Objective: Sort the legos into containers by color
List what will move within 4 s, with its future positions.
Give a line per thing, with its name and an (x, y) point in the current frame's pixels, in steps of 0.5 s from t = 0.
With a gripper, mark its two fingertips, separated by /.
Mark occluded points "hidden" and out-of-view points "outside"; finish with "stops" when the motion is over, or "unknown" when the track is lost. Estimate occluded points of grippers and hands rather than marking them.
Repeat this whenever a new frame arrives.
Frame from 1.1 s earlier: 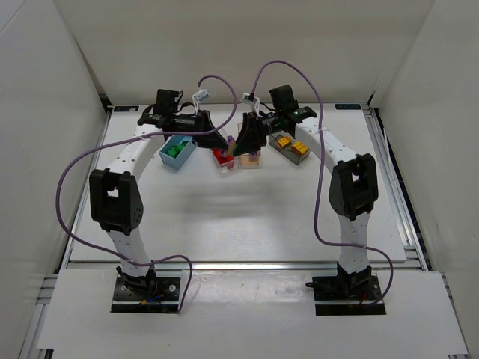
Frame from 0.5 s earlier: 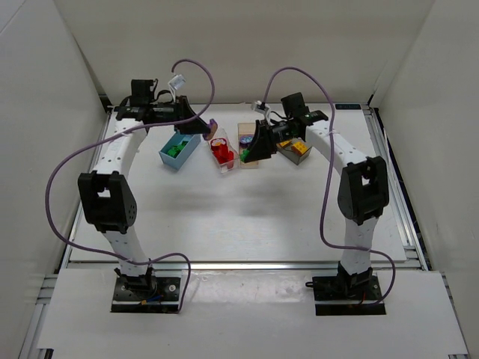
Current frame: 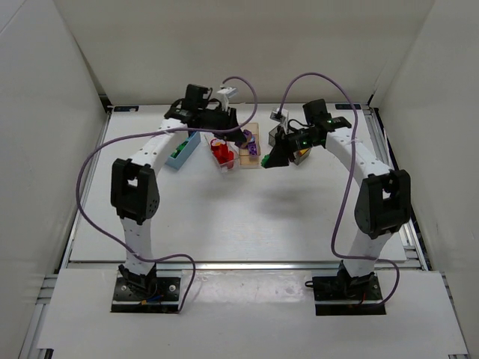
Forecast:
purple lego piece: (246, 138) (246, 138) (247, 146) (248, 150) (248, 150) hidden hidden hidden (248, 150)
green lego brick: (266, 160) (272, 157) (277, 152) (249, 146) (199, 140) (185, 134) (174, 142) (174, 150) (174, 150)
robot's left gripper: (241, 137)/(245, 139) (243, 135)/(249, 136) (242, 140)/(259, 143) (188, 78)/(207, 78) (163, 126)/(181, 122) (141, 130)/(160, 126) (142, 142)/(161, 137) (140, 143)/(160, 139) (144, 142)/(163, 137)
robot's right gripper: (264, 165)/(266, 161) (271, 162)/(274, 158) (274, 161)/(276, 156) (258, 127)/(261, 124) (194, 141)/(198, 138) (183, 135)/(187, 131) (172, 143)/(176, 138) (171, 146)/(182, 134) (215, 107)/(228, 93)

